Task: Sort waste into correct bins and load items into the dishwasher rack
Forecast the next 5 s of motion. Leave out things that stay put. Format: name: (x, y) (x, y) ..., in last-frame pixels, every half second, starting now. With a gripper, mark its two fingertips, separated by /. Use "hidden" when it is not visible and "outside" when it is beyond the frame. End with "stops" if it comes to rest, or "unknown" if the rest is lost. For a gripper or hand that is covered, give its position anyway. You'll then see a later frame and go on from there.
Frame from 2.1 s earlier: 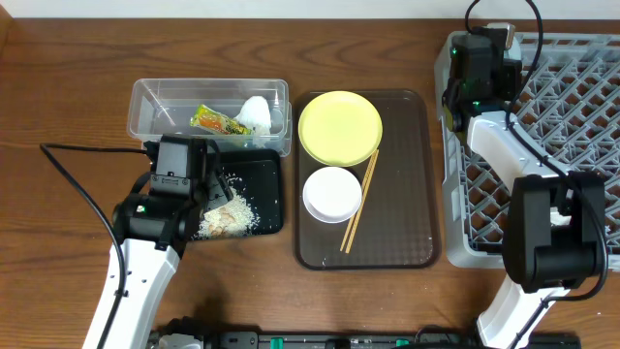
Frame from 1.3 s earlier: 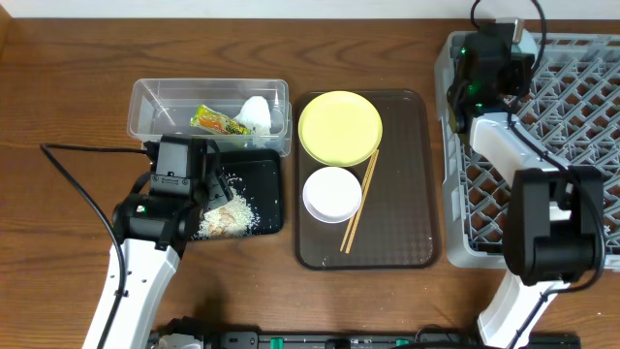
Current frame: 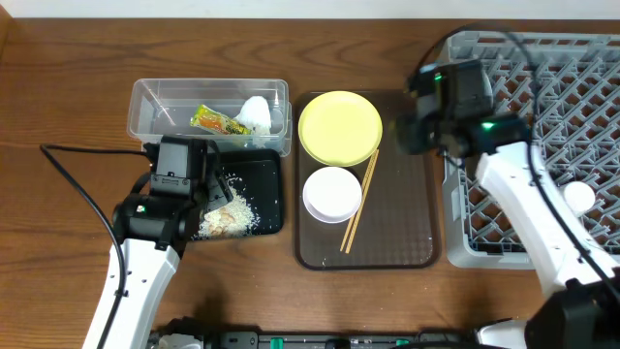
pale pink bowl: (332, 194) (345, 171) (359, 148) (468, 58) (570, 47) (569, 70) (549, 80) (524, 84) stops
robot's right gripper: (392, 130)/(419, 122) (352, 187)/(365, 183) (373, 164)/(373, 164) (517, 47)/(517, 47) (594, 51)/(594, 51) (585, 72)/(585, 72) (548, 96)/(557, 95) (504, 104)/(539, 100) (408, 109)/(438, 104) (376, 127)/(398, 128) (379, 130)/(379, 130)

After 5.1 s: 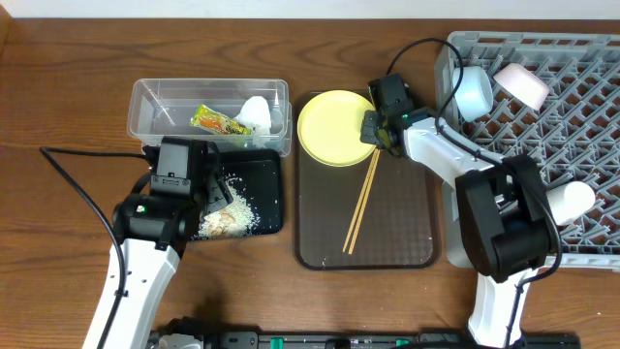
yellow plate: (338, 128) (411, 82) (531, 127) (529, 143) (511, 148) (511, 146) stops
robot's right gripper: (379, 129)/(379, 129) (465, 79)/(465, 79) (593, 114)/(593, 114) (589, 125)/(589, 125) (531, 120)/(579, 119) (444, 112)/(480, 111) (368, 176)/(392, 175) (364, 191)/(388, 191) (362, 198)/(386, 198) (363, 197)/(387, 197) (364, 183)/(389, 183)

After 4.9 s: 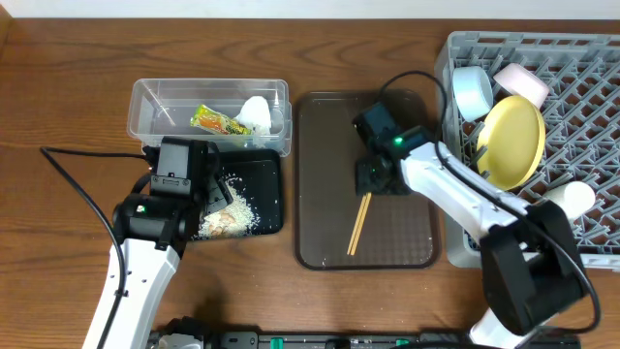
wooden chopstick: (366, 203) (366, 203) (380, 208) (396, 205) (452, 155) (464, 159) (469, 184) stops
wooden chopstick: (362, 202) (362, 202) (361, 203) (357, 202) (357, 202) (357, 202) (360, 202) (359, 202) (370, 201) (398, 198) (430, 195)
robot's right gripper: (363, 185)/(388, 185) (368, 194)/(393, 194) (373, 199)/(391, 198) (398, 191)/(398, 191) (457, 143)/(457, 143) (469, 152)/(491, 153) (410, 137)/(431, 136) (349, 194)/(370, 190) (368, 206)/(370, 206) (416, 156)/(416, 156) (470, 162)/(470, 162)

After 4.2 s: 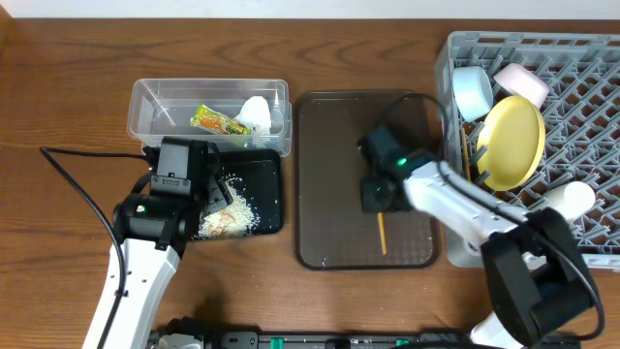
wooden chopstick: (378, 201) (411, 197) (444, 193) (470, 190) stops
robot's left gripper: (181, 200)/(216, 185) (181, 200)/(216, 185) (180, 200)/(216, 185) (182, 182)/(218, 167) (178, 226)/(216, 218) (156, 229)/(198, 219) stops
robot's right gripper: (381, 201)/(381, 201) (447, 156)/(447, 156) (465, 161)/(483, 162) (436, 113)/(463, 113) (435, 155)/(469, 156) (454, 173)/(509, 173) (460, 219)/(515, 220) (463, 225)/(519, 226) (465, 208)/(522, 207) (448, 200)/(501, 196) (447, 201)/(499, 197)

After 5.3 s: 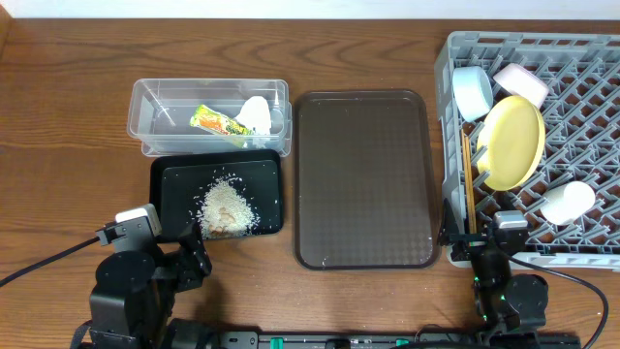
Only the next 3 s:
robot's left gripper: (156, 233)/(198, 224) (156, 234)/(198, 225) (160, 215)/(197, 206) (169, 200)/(207, 195) stops

